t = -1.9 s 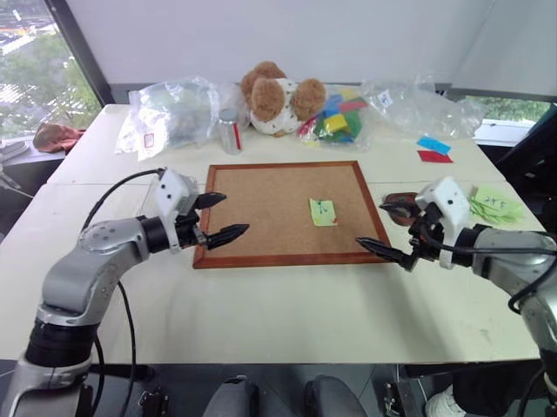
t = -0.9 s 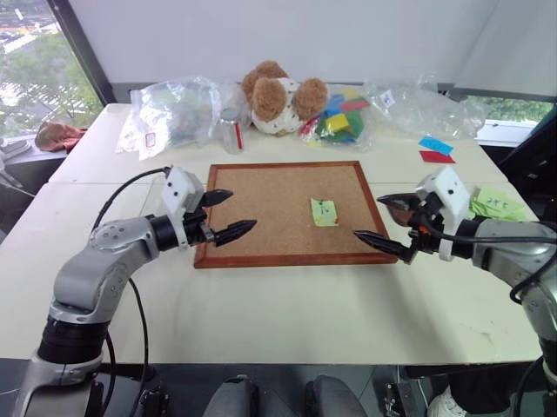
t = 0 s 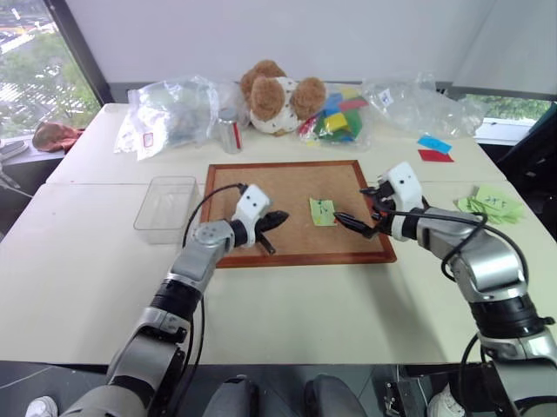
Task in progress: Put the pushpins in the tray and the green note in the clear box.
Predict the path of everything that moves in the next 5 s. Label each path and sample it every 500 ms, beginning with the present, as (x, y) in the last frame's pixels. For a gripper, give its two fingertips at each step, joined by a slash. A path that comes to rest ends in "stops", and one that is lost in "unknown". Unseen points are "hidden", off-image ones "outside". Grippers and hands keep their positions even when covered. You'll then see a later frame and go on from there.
green pushpin: (319, 202) (316, 202) (314, 202) (313, 202) hidden hidden (389, 201) (390, 201) hidden (392, 201) (392, 201)
right gripper: (333, 214)/(359, 191) (313, 201)/(337, 187) (309, 202)/(324, 193) (310, 202)/(316, 197) (346, 177)/(348, 174) (393, 179)/(396, 177) (388, 199)/(391, 197) (385, 205)/(393, 199) (367, 202)/(376, 196) (333, 220)/(343, 214) (326, 222)/(330, 219)

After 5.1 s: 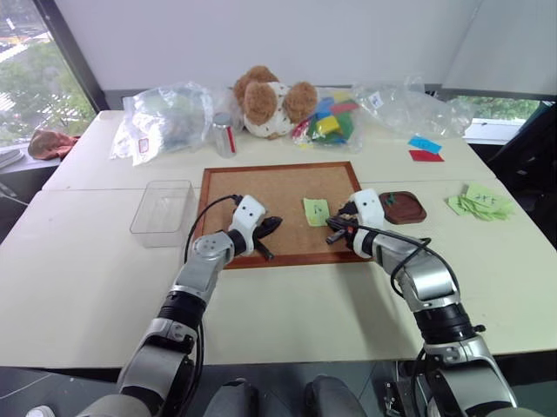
green note: (318, 212) (319, 213) (319, 213) (319, 213) (319, 213) (319, 213) (319, 213) (319, 213) (328, 192) (326, 195) (320, 202)
red pushpin: (330, 220) hidden hidden (397, 208) (399, 209) (399, 209) (399, 209) (399, 209) (399, 209) (401, 207) hidden
yellow pushpin: (312, 219) (313, 220) (313, 220) (313, 220) (313, 220) hidden (313, 220) (313, 220) (320, 199) (319, 205) (318, 200)
left gripper: (283, 220)/(280, 217) (285, 220)/(282, 217) (285, 220)/(282, 217) (285, 220)/(282, 217) (285, 220)/(282, 217) (285, 221)/(283, 218) (285, 221)/(282, 218) (285, 221)/(282, 218) (285, 221)/(283, 218) (296, 218)/(285, 214) (299, 214)/(288, 212)
right gripper: (326, 222)/(329, 219) (341, 189)/(344, 187) (418, 190)/(420, 188) (396, 208)/(399, 206) (386, 198)/(399, 188) (303, 217)/(314, 208) (307, 226)/(319, 218) (311, 222)/(313, 219) (318, 200)/(320, 197) (316, 206)/(319, 203) (316, 200)/(319, 198)

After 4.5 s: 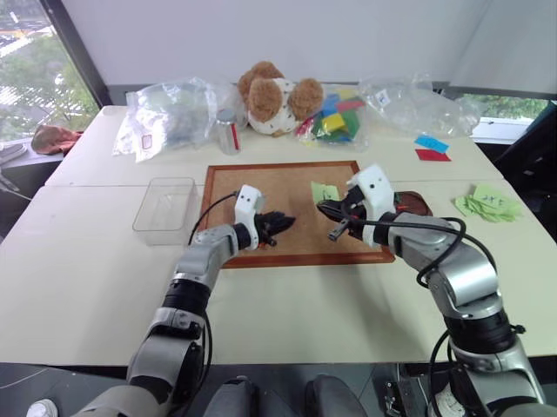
green note: (326, 195) (320, 202) (315, 208) (305, 211) (303, 213) (296, 206) (291, 204) (288, 205) (285, 206) (209, 172) (133, 139)
yellow pushpin: (319, 205) (318, 200) (318, 195) (309, 193) (307, 194) (313, 189) hidden hidden hidden hidden hidden
left gripper: (296, 218)/(285, 214) (299, 214)/(288, 212) (302, 211)/(292, 209) (324, 220)/(310, 215) (319, 214)/(315, 213) (310, 205)/(307, 205) (305, 202)/(302, 203) (302, 204)/(300, 205) (299, 204)/(297, 205) (218, 173)/(215, 173) (136, 142)/(134, 141)
right gripper: (316, 206)/(319, 203) (316, 200)/(319, 198) (316, 195)/(319, 192) (306, 194)/(309, 191) (305, 195)/(307, 192) (312, 189)/(314, 187) (404, 181)/(406, 178) (399, 192)/(404, 186) (384, 203)/(392, 193) (347, 206)/(360, 187) (311, 209)/(328, 180)

